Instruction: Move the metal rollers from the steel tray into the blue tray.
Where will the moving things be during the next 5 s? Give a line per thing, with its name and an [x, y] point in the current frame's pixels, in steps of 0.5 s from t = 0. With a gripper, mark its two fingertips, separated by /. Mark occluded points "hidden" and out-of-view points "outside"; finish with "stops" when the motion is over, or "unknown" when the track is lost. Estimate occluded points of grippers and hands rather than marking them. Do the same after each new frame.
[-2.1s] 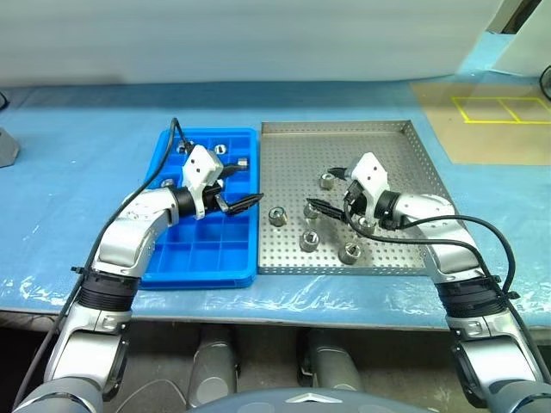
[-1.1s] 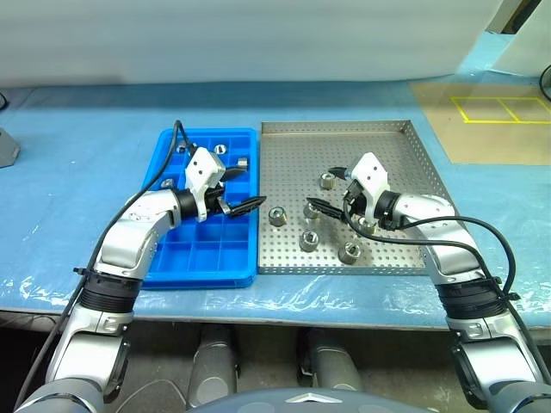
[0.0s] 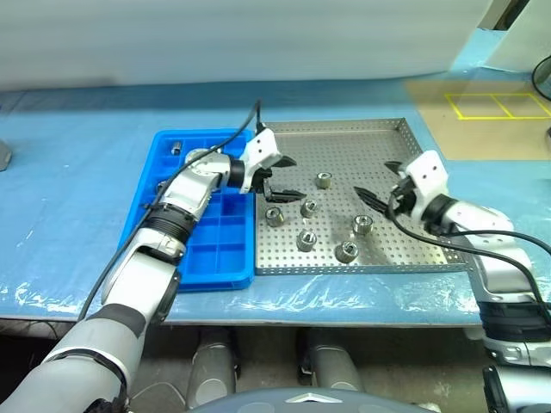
metal roller: [274, 217] [267, 218] [263, 218] [259, 219] [259, 219] [258, 219] [223, 218] [188, 218] [162, 217] [170, 216] [172, 223]
metal roller: [306, 241] [298, 239] [295, 239] [292, 238] [292, 238] [292, 238] [304, 241] [316, 243] [325, 245] stops
metal roller: [308, 208] [300, 207] [296, 207] [293, 206] [293, 206] [293, 206] [306, 210] [320, 213] [331, 215] stops
metal roller: [323, 181] [314, 179] [309, 178] [305, 178] [305, 178] [305, 178] hidden hidden hidden hidden hidden
metal roller: [362, 225] [353, 221] [349, 220] [344, 219] [344, 219] [343, 219] hidden hidden hidden hidden hidden
metal roller: [346, 252] [338, 248] [336, 247] [331, 246] [331, 246] [331, 245] [343, 251] [355, 257] [364, 262] stops
left gripper: [297, 163]/[307, 195] [294, 188]/[281, 219] [277, 204]/[259, 230] [269, 210]/[256, 235] [267, 211]/[256, 232] [264, 212]/[257, 232] [228, 211]/[228, 230] [191, 210]/[198, 227] [163, 210]/[176, 224] [169, 207]/[183, 221] [188, 190]/[206, 211]
right gripper: [384, 163]/[353, 187] [392, 175]/[359, 197] [383, 180]/[350, 200] [383, 181]/[349, 200] [380, 180]/[347, 200] [377, 179]/[344, 199] [325, 179]/[302, 206] [273, 179]/[260, 213] [232, 179]/[227, 219] [235, 180]/[230, 219] [254, 172]/[245, 209]

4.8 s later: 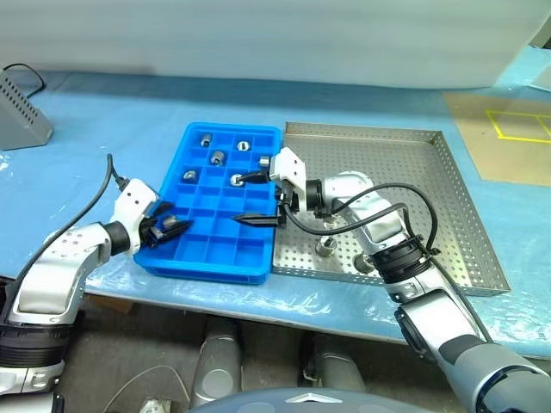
metal roller: [170, 224] [174, 223] [164, 228] [150, 237] [147, 238] [147, 238] [153, 235] [160, 231] [171, 225] stops
metal roller: [325, 245] [324, 245] [315, 242] [302, 240] [300, 236] [301, 232] [263, 210] [217, 191] [198, 189] [202, 200] [207, 201]
metal roller: [331, 215] [329, 214] [320, 211] [306, 208] [303, 207] [304, 207] [309, 209] [316, 210] [325, 213] stops
metal roller: hidden hidden [335, 183] [319, 180] [316, 180] [316, 180] hidden hidden hidden hidden hidden
metal roller: hidden [382, 234] [373, 230] [358, 223] [355, 222] [355, 222] [361, 225] [369, 228] hidden hidden [381, 234]
metal roller: [364, 262] [364, 260] [356, 256] [343, 250] [340, 249] [340, 249] [346, 251] [353, 255] [361, 258] stops
left gripper: [174, 204]/[193, 222] [210, 170]/[227, 194] [261, 180]/[271, 210] [302, 217]/[303, 247] [308, 224]/[309, 250] [307, 225]/[307, 244] [267, 204]/[272, 223] [219, 184]/[229, 201] [197, 181]/[210, 197] [198, 184]/[213, 200] [221, 159]/[237, 181]
right gripper: [237, 179]/[231, 218] [279, 161]/[267, 196] [324, 153]/[303, 184] [352, 163]/[325, 191] [358, 165]/[331, 193] [360, 166]/[332, 193] [323, 162]/[301, 192] [279, 156]/[265, 191] [253, 168]/[245, 206] [252, 170]/[244, 207] [275, 156]/[262, 192]

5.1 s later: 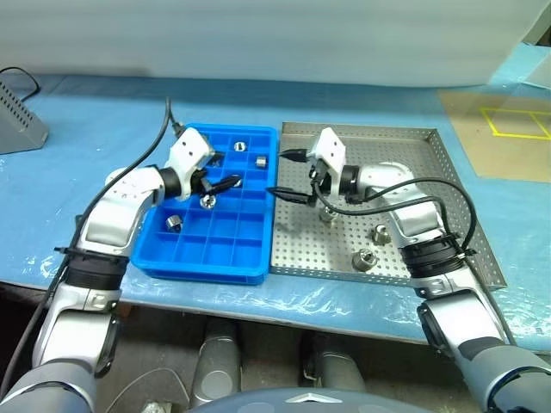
metal roller: [174, 223] hidden hidden hidden [164, 234] [157, 239] [155, 240] [154, 241] [154, 241] [164, 234] [184, 221]
metal roller: [208, 201] hidden hidden hidden hidden [187, 209] [185, 210] [184, 211] [184, 210] [194, 205] [215, 197]
metal roller: [328, 214] [322, 212] [330, 215] [319, 211] [318, 211] [311, 209] [310, 209] [308, 206] [294, 182] [235, 190] [184, 234]
metal roller: hidden [337, 184] [346, 186] [333, 183] [333, 183] [325, 181] [323, 181] [322, 181] [323, 181] [326, 182] hidden
metal roller: [381, 234] [374, 230] [383, 233] [372, 229] [372, 229] [363, 226] [361, 226] [360, 225] [362, 226] [366, 226] hidden
metal roller: [364, 260] [358, 257] [368, 259] [358, 255] [357, 255] [349, 252] [348, 251] [348, 251] [349, 252] [356, 257] [371, 264]
left gripper: [225, 155]/[241, 177] [284, 177]/[292, 201] [303, 180]/[310, 205] [308, 170]/[313, 195] [314, 184]/[319, 210] [322, 199]/[325, 225] [319, 202]/[322, 221] [316, 198]/[319, 216] [302, 173]/[307, 193] [246, 178]/[254, 198] [195, 222]/[205, 240]
right gripper: [278, 154]/[265, 189] [332, 161]/[312, 192] [348, 171]/[324, 201] [347, 170]/[322, 198] [345, 168]/[321, 197] [355, 177]/[328, 204] [357, 177]/[329, 204] [357, 175]/[329, 203] [334, 168]/[310, 199] [282, 168]/[270, 206] [239, 190]/[240, 232]

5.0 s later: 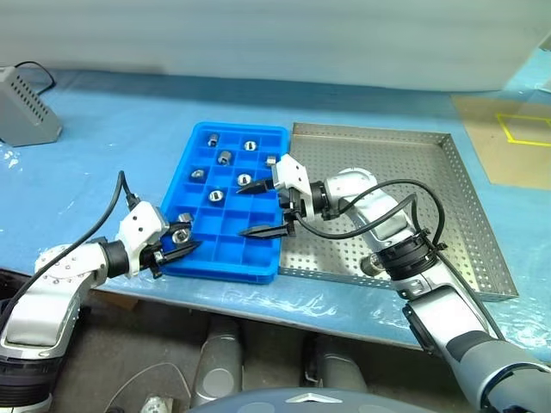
metal roller: [185, 220] [182, 221] hidden hidden hidden hidden hidden [158, 231] [171, 225] stops
metal roller: [216, 196] [213, 197] [214, 197] hidden hidden hidden hidden hidden [203, 200] stops
metal roller: [181, 237] [195, 242] [199, 250] [178, 260] [179, 259] [180, 259] [180, 258] [177, 260] [189, 254] stops
metal roller: hidden hidden hidden [329, 182] [328, 182] [330, 182] [331, 181] [299, 144] [259, 173] [253, 193] [251, 202]
metal roller: hidden hidden [387, 239] [368, 227] [367, 226] [368, 226] [368, 226] [366, 227] hidden hidden hidden
metal roller: [372, 265] [369, 264] [370, 263] [350, 255] [350, 253] [351, 253] [351, 253] [350, 254] [360, 259] stops
left gripper: [191, 225]/[201, 243] [203, 227]/[214, 249] [219, 178]/[236, 211] [289, 173]/[301, 206] [282, 175]/[295, 206] [278, 175]/[292, 206] [275, 177]/[290, 208] [229, 162]/[248, 191] [189, 166]/[214, 192] [193, 169]/[216, 195] [210, 169]/[231, 196]
right gripper: [236, 192]/[238, 234] [237, 191]/[239, 232] [262, 179]/[259, 217] [338, 161]/[316, 186] [337, 169]/[317, 179] [336, 171]/[318, 180] [332, 172]/[316, 181] [295, 136]/[282, 149] [253, 164]/[246, 182] [247, 184]/[241, 202] [275, 157]/[261, 182]

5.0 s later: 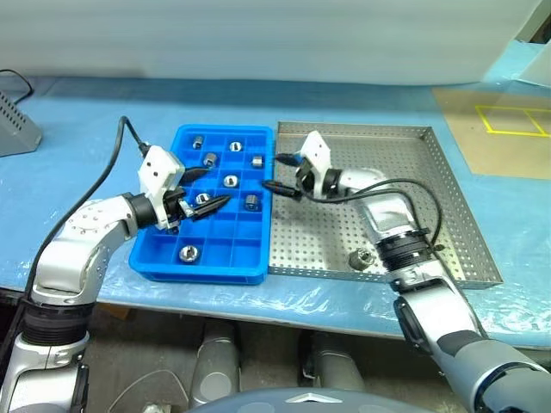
metal roller: [171, 225] hidden hidden hidden [153, 234] [177, 223] [183, 220] [184, 219] hidden hidden hidden
metal roller: [203, 200] hidden hidden hidden [183, 205] [207, 198] [214, 196] [215, 195] hidden hidden [189, 205]
metal roller: [189, 254] [176, 262] [174, 262] [173, 262] [173, 262] [194, 252] [199, 249] [200, 249] [181, 258] [175, 262] [177, 261]
metal roller: [251, 202] [238, 203] [238, 204] [237, 205] [236, 205] [258, 202] [264, 202] [264, 202] [244, 205] hidden [240, 206]
metal roller: hidden [364, 225] [359, 214] [354, 203] [342, 187] [269, 213] [260, 234] [258, 248] [240, 255] [235, 256] [236, 256]
metal roller: [361, 259] [348, 253] [347, 252] [345, 252] [345, 251] [364, 261] [369, 264] [371, 263] [352, 255] [346, 252] [350, 247]
left gripper: [210, 169]/[231, 196] [263, 171]/[279, 199] [256, 170]/[271, 198] [248, 169]/[263, 198] [232, 161]/[246, 191] [197, 198]/[214, 230] [191, 203]/[212, 233] [207, 193]/[225, 225] [259, 199]/[270, 232] [272, 204]/[280, 237] [268, 205]/[277, 238]
right gripper: [275, 157]/[261, 182] [349, 201]/[333, 226] [350, 196]/[335, 217] [351, 192]/[337, 208] [342, 179]/[329, 194] [266, 203]/[261, 225] [254, 224]/[253, 248] [276, 209]/[273, 238] [326, 216]/[316, 243] [344, 225]/[331, 249] [347, 229]/[336, 251]

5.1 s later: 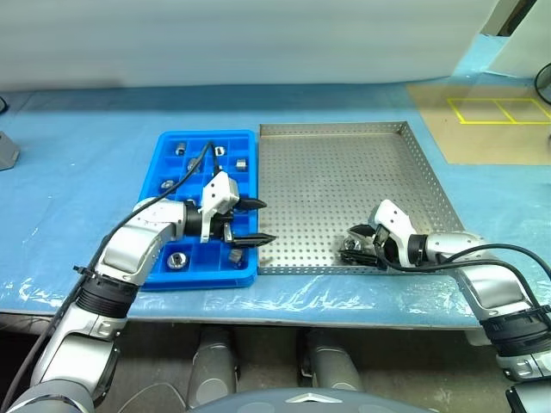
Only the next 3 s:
metal roller: hidden hidden [158, 232] [173, 225] [185, 219] [181, 220] [168, 226]
metal roller: [189, 205] hidden hidden [204, 199] [216, 195] [214, 195] hidden
metal roller: [177, 261] [176, 262] [177, 260] [190, 253] [201, 247] [197, 249] [185, 255]
metal roller: [240, 206] hidden [240, 205] [253, 203] [265, 201] [262, 202] [250, 203]
metal roller: [236, 256] [235, 256] [237, 256] [249, 253] [258, 251] [255, 251] [244, 253]
metal roller: [351, 246] [354, 239] [315, 202] [252, 198] [235, 209] [231, 222] [220, 228]
left gripper: [267, 205]/[276, 237] [269, 200]/[279, 233] [235, 186]/[250, 217] [178, 200]/[199, 229] [170, 205]/[195, 233] [193, 191]/[215, 218] [236, 161]/[257, 183]
right gripper: [348, 230]/[337, 251] [348, 230]/[340, 246] [310, 193]/[301, 210] [245, 188]/[240, 208] [231, 196]/[228, 216] [254, 182]/[247, 204] [323, 150]/[305, 164]

